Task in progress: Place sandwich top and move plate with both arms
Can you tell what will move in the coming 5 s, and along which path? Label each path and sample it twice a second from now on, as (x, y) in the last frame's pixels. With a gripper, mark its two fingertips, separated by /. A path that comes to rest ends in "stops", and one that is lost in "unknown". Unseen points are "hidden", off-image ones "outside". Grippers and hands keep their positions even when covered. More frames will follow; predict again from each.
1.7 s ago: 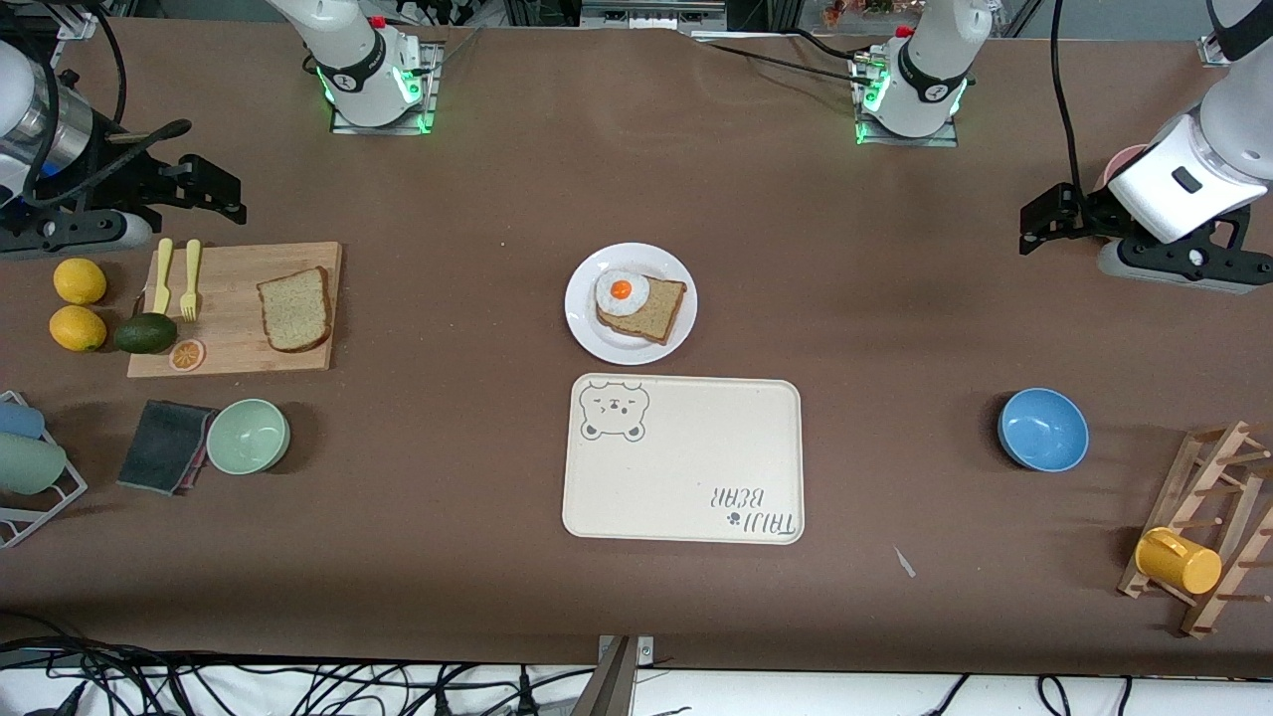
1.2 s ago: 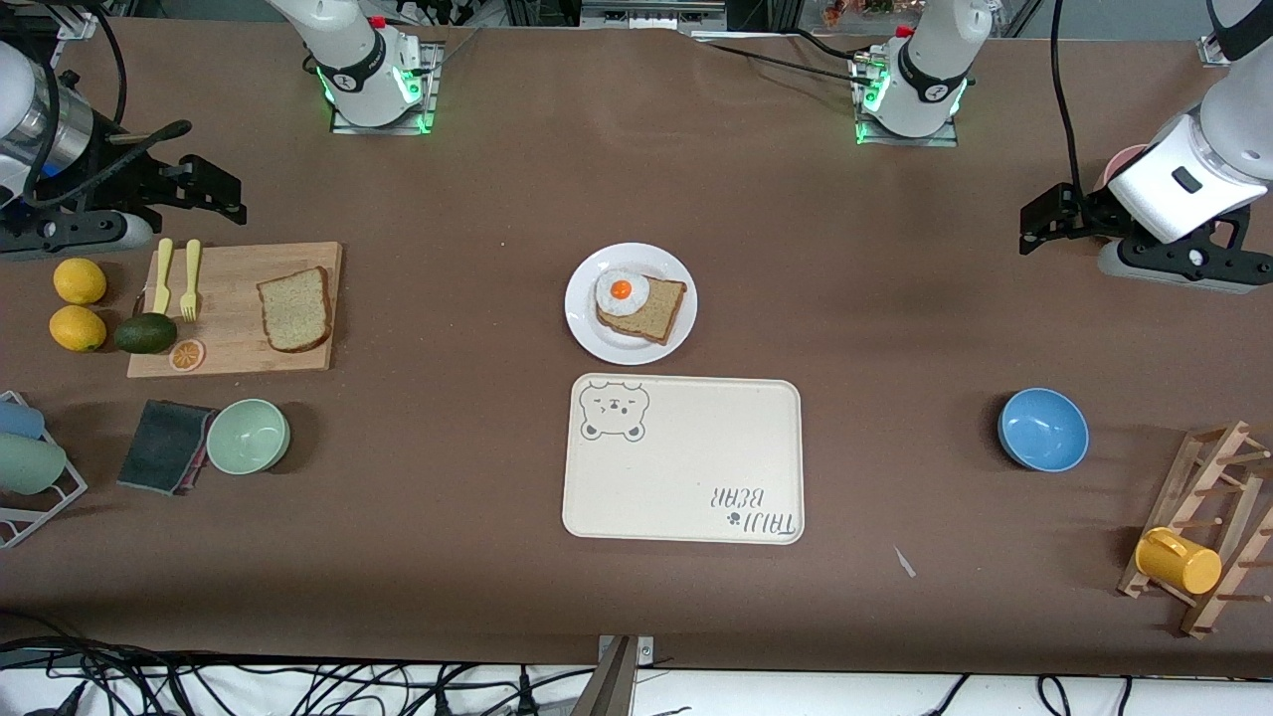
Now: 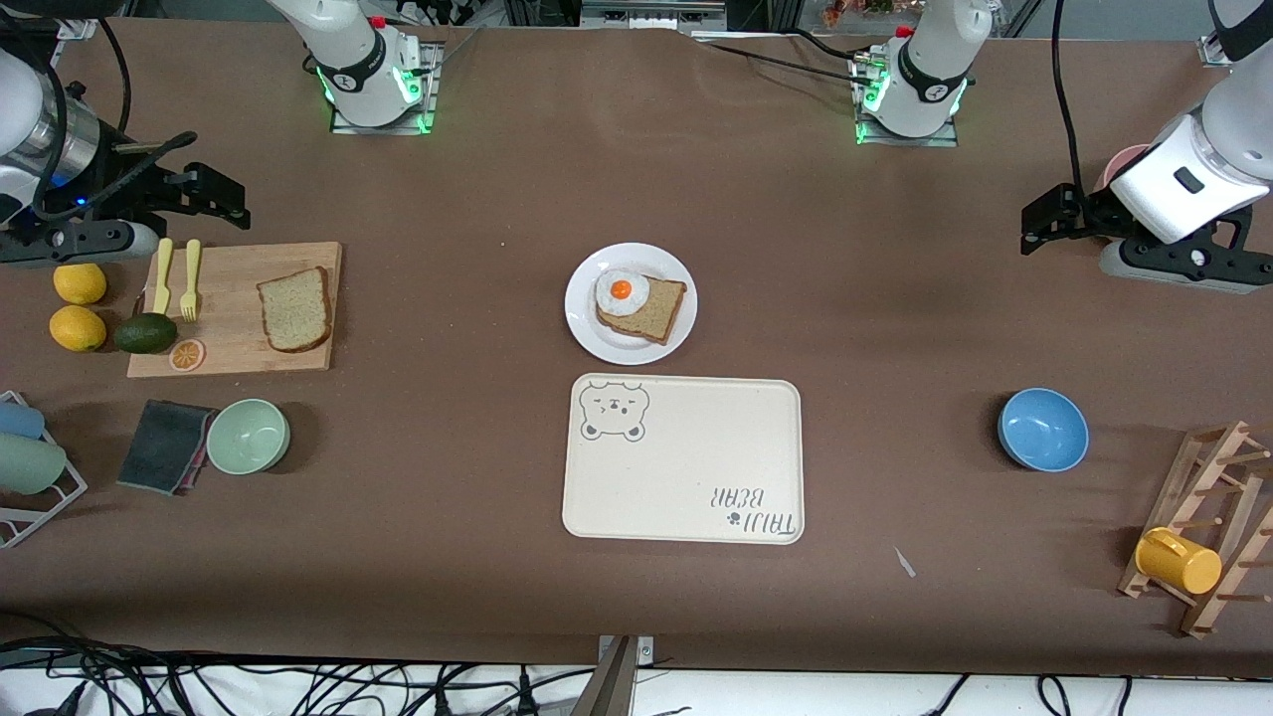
robot's right gripper: (168, 230)/(244, 222) (170, 231)/(245, 223) (182, 246)/(256, 239) (204, 283)/(274, 277) (220, 298)/(287, 293) (232, 307)/(295, 304) (257, 316)/(315, 313) (263, 315)/(319, 311) (293, 311)/(318, 309) (293, 311)/(318, 309) (312, 308)/(337, 306)

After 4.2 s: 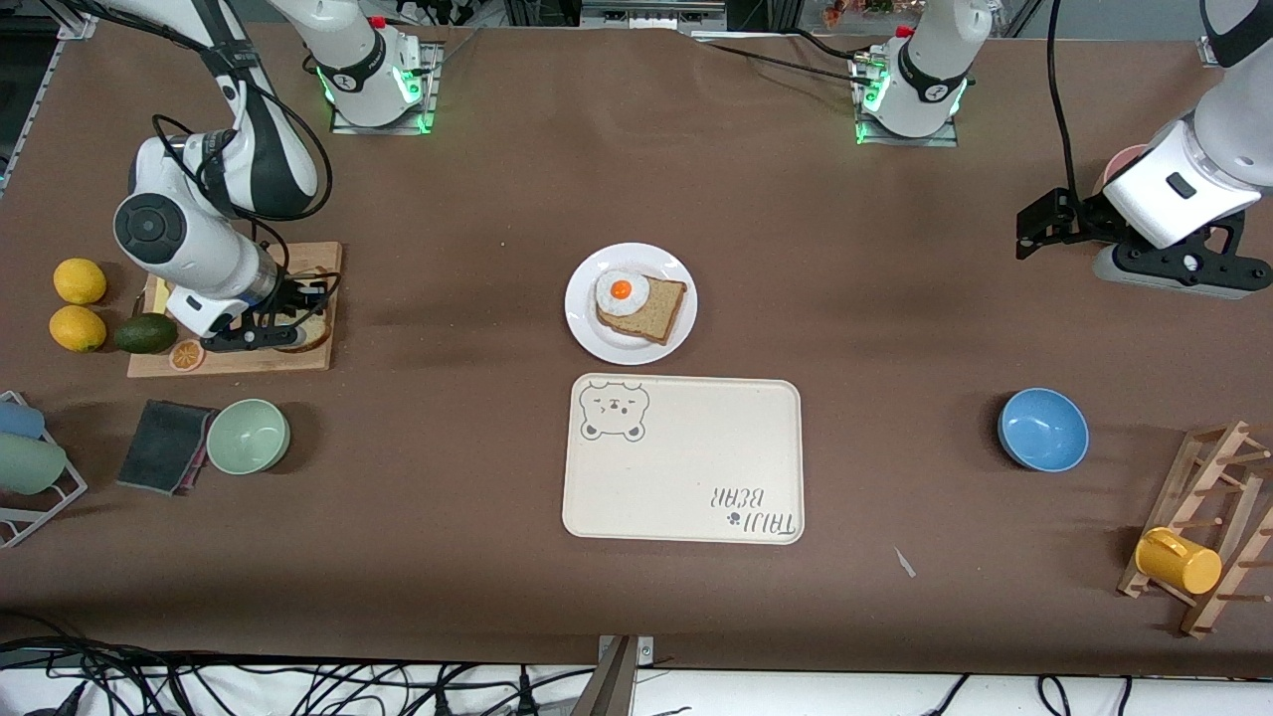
plain bread slice: (294, 310) (294, 310) (294, 310) (294, 310) (294, 310) (294, 310) (294, 311) (295, 314) (325, 321) (382, 319) (517, 291)
robot's right gripper: (293, 311)/(318, 309) (297, 312)/(322, 309) (316, 306)/(340, 303) (317, 304)/(342, 300) (308, 303)/(332, 299) (315, 303)/(332, 300) (320, 302)/(322, 302) (319, 303)/(321, 303) (316, 306)/(319, 306) (390, 295)/(393, 295) (545, 271)/(548, 272)

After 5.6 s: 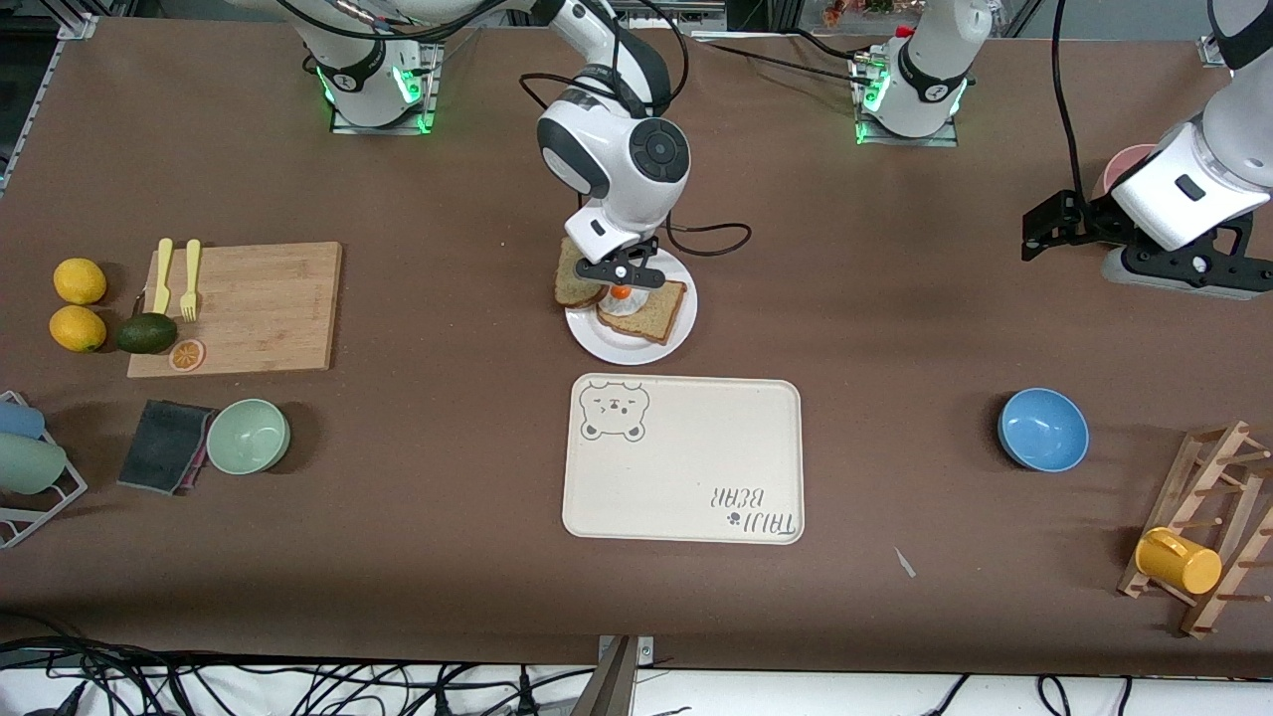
plain bread slice: (581, 273) (591, 276) (601, 279) stops
robot's left gripper: (1026, 253)/(1104, 265) (1026, 253)/(1105, 265) (1026, 253)/(1105, 265) (1026, 253)/(1105, 265) (1026, 254)/(1105, 266) (992, 276)/(1064, 290) (880, 280)/(935, 298) (756, 307)/(800, 324) (709, 318)/(743, 337) (682, 328)/(710, 347) (674, 322)/(688, 332)
robot's right gripper: (605, 257)/(607, 257) (621, 258)/(623, 259) (627, 269)/(629, 269) (627, 278)/(634, 279) (609, 279)/(656, 290) (460, 285)/(528, 293) (287, 260)/(363, 263) (190, 245)/(268, 252) stops

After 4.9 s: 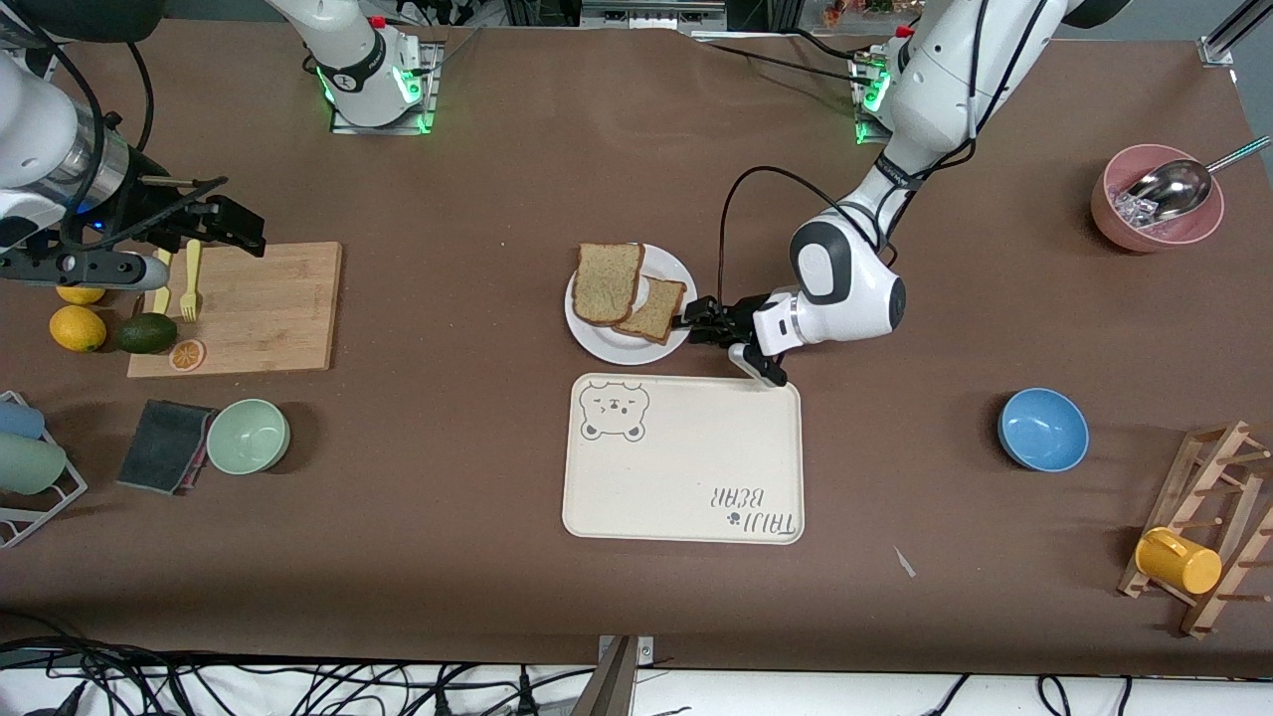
plain bread slice: (607, 282) (606, 282) (602, 285) (602, 313) (610, 368) (628, 419) (654, 449) (663, 453) stops
white round plate: (631, 302) (630, 303) (628, 305) (632, 331) (644, 386) (664, 435) (690, 461) (698, 465) stops
bread slice with egg: (642, 306) (642, 306) (640, 307) (645, 332) (659, 386) (680, 432) (706, 456) (713, 460) stops
fried egg: (623, 292) (622, 292) (619, 293) (622, 319) (633, 374) (651, 421) (674, 449) (683, 453) stops
robot's left gripper: (672, 322)/(690, 335) (679, 323)/(683, 325) (679, 321)/(680, 322) (686, 332)/(687, 333) (717, 391)/(718, 392) (718, 441)/(719, 442) (754, 462)/(755, 462) (756, 465)/(757, 465) (760, 467)/(764, 469) (768, 473)/(786, 482) (772, 461)/(793, 474)
robot's right gripper: (181, 245)/(258, 249) (183, 246)/(260, 250) (184, 247)/(261, 251) (184, 247)/(261, 251) (185, 247)/(261, 251) (185, 248)/(262, 251) (188, 250)/(264, 254) (190, 253)/(266, 256) (198, 260)/(272, 263) (204, 265)/(278, 268) (209, 266)/(282, 268)

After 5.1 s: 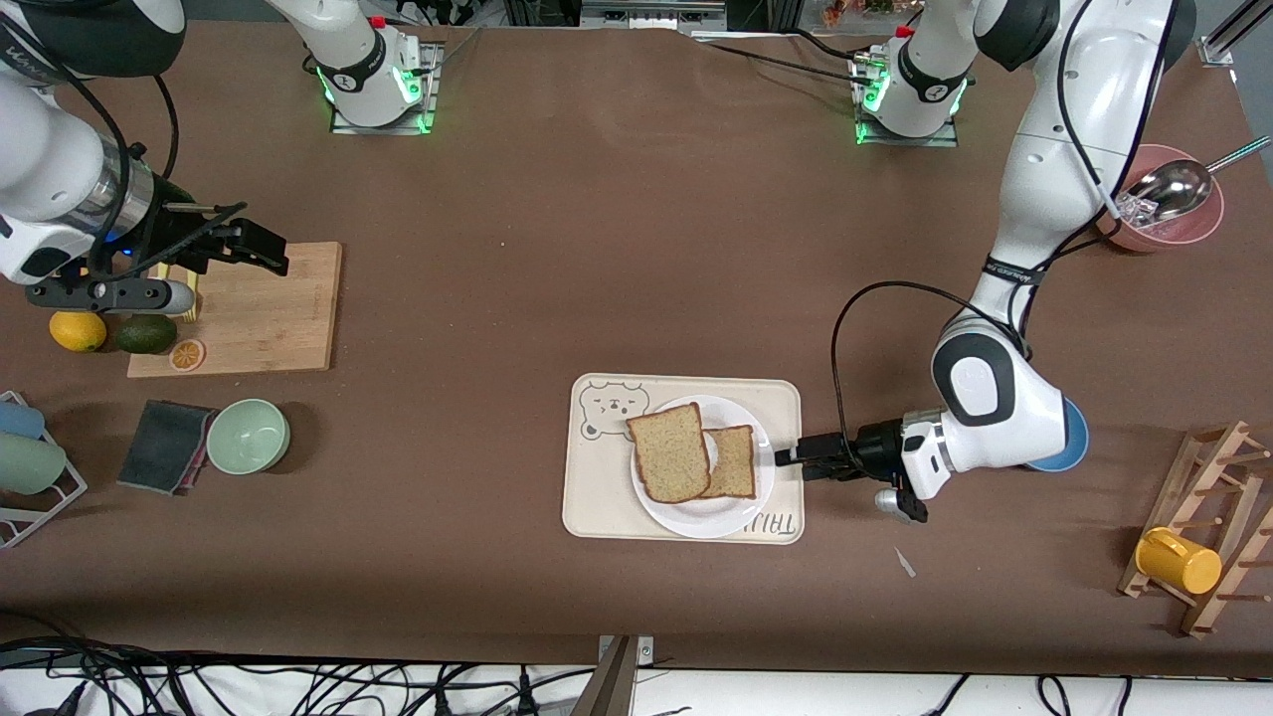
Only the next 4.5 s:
robot's left gripper: (776, 458)/(800, 472) (828, 428)/(858, 447) (885, 391)/(927, 411) (930, 340)/(992, 358) (973, 246)/(1048, 263) (1015, 244)/(1093, 256) (1020, 232)/(1099, 241) (1019, 216)/(1098, 224) (1031, 218)/(1110, 224) (1021, 216)/(1100, 223)
robot's right gripper: (209, 266)/(282, 268) (208, 265)/(281, 267) (207, 265)/(281, 267) (206, 265)/(279, 267) (186, 241)/(263, 244) (182, 222)/(260, 225) stops

